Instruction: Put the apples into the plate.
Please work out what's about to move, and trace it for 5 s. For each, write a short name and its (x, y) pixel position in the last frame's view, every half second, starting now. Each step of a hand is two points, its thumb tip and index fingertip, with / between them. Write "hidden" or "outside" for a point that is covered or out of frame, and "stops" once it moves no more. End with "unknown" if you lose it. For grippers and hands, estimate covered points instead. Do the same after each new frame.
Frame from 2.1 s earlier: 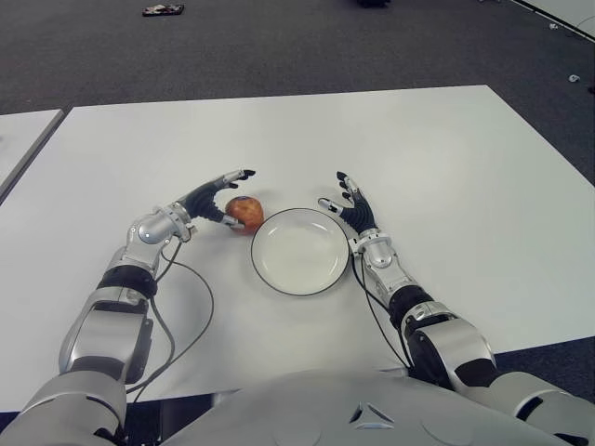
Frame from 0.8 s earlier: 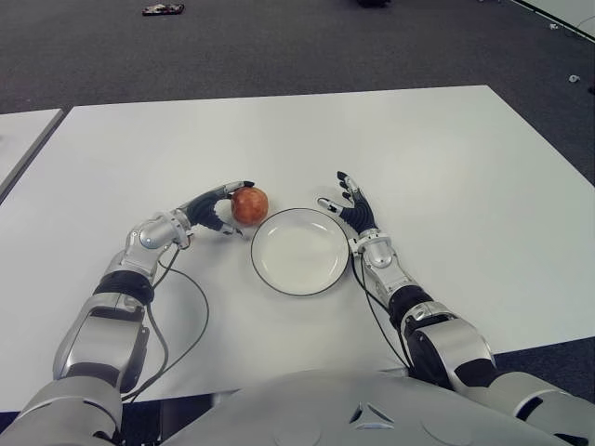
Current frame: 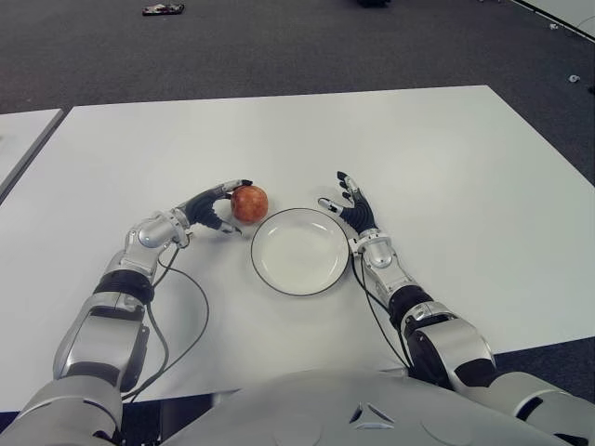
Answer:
red apple: (249, 204) (250, 202) (251, 202) (253, 198) (254, 196) (254, 194) (255, 190) (261, 187) (268, 203) (271, 212) (270, 213)
white plate with dark rim: (300, 252) (300, 252) (300, 252) (300, 252) (300, 252) (300, 252) (300, 252) (300, 252) (303, 261) (304, 270) (304, 271)
left robot hand: (242, 232)/(252, 182) (246, 229)/(253, 179) (252, 227)/(256, 178) (254, 220)/(257, 175) (254, 217)/(255, 174) (251, 214)/(252, 173) (247, 211)/(250, 173) (241, 197)/(252, 171) (244, 196)/(256, 183) (251, 196)/(263, 190) (253, 197)/(263, 185)

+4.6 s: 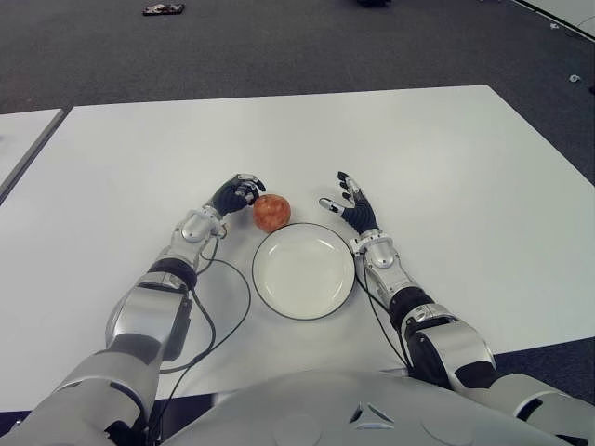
left robot hand: (253, 196)/(264, 190) (253, 197)/(262, 184) (253, 199)/(261, 177) (253, 200)/(259, 171) (255, 199)/(258, 171) (253, 194)/(252, 164) (258, 179)/(256, 149) (267, 180)/(266, 144) (276, 196)/(275, 151) (278, 207)/(281, 154) (281, 217)/(287, 163)

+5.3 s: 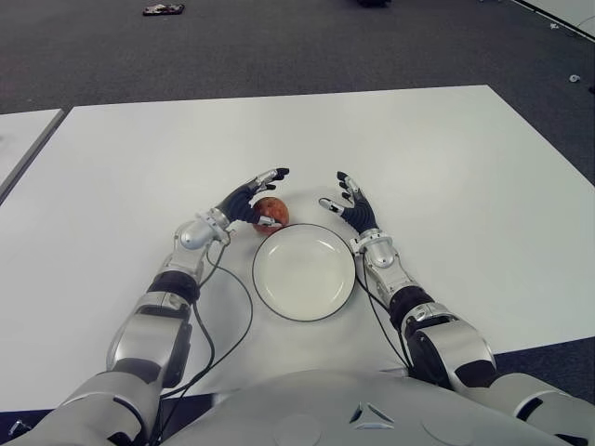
red apple: (270, 216) (270, 216) (269, 209) (269, 208) (269, 207) (269, 207) (269, 207) (268, 206) (267, 200) (266, 194) (265, 193)
left robot hand: (282, 224)/(289, 170) (277, 231)/(284, 177) (272, 227)/(275, 177) (274, 227)/(275, 175) (276, 224)/(271, 178) (277, 223)/(271, 178) (276, 224)/(271, 180) (274, 225)/(271, 180) (273, 218)/(269, 176) (273, 212)/(267, 173) (272, 210)/(265, 171)

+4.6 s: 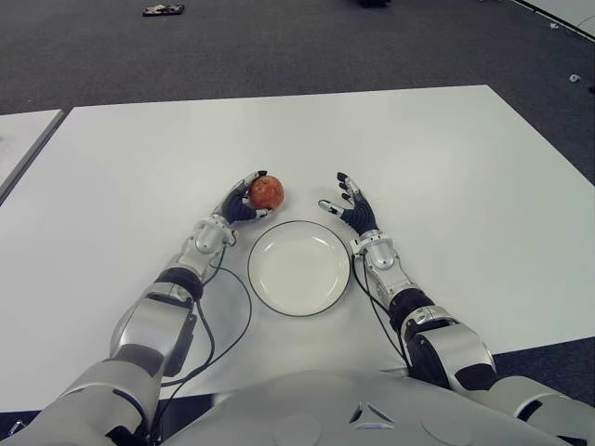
red apple: (266, 193) (264, 192) (263, 191) (261, 190) (254, 175) (247, 159) (240, 143) (241, 137) (257, 136) (299, 167) (313, 216)
left robot hand: (272, 211)/(267, 172) (272, 209)/(265, 171) (271, 208)/(262, 171) (271, 206)/(260, 170) (263, 190)/(250, 154) (255, 173)/(239, 138) (247, 157)/(229, 123) (248, 152)/(231, 114) (264, 158)/(247, 109) (305, 196)/(306, 138) (310, 240)/(326, 188)

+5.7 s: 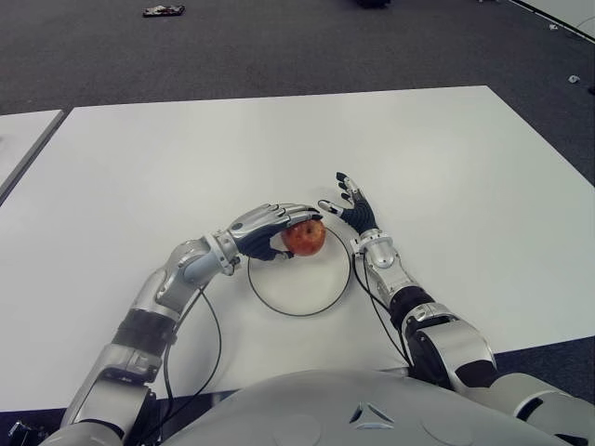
red apple: (303, 235) (293, 237) (293, 231) (296, 233) (297, 239) (297, 238) (296, 233) (328, 258) (322, 259) (327, 261) (327, 265)
left robot hand: (293, 255)/(322, 216) (282, 256)/(312, 220) (281, 250)/(313, 215) (282, 252)/(317, 217) (284, 260)/(318, 218) (284, 259)/(317, 215) (284, 256)/(315, 210) (282, 251)/(311, 196) (275, 246)/(312, 207) (272, 244)/(307, 201) (262, 223)/(285, 172)

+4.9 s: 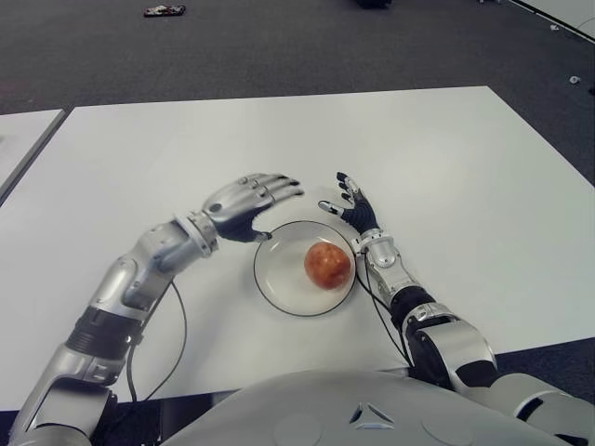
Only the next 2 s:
left robot hand: (271, 236)/(303, 192) (226, 170)/(215, 93) (214, 158)/(158, 104) (219, 173)/(166, 132) (243, 209)/(201, 168)

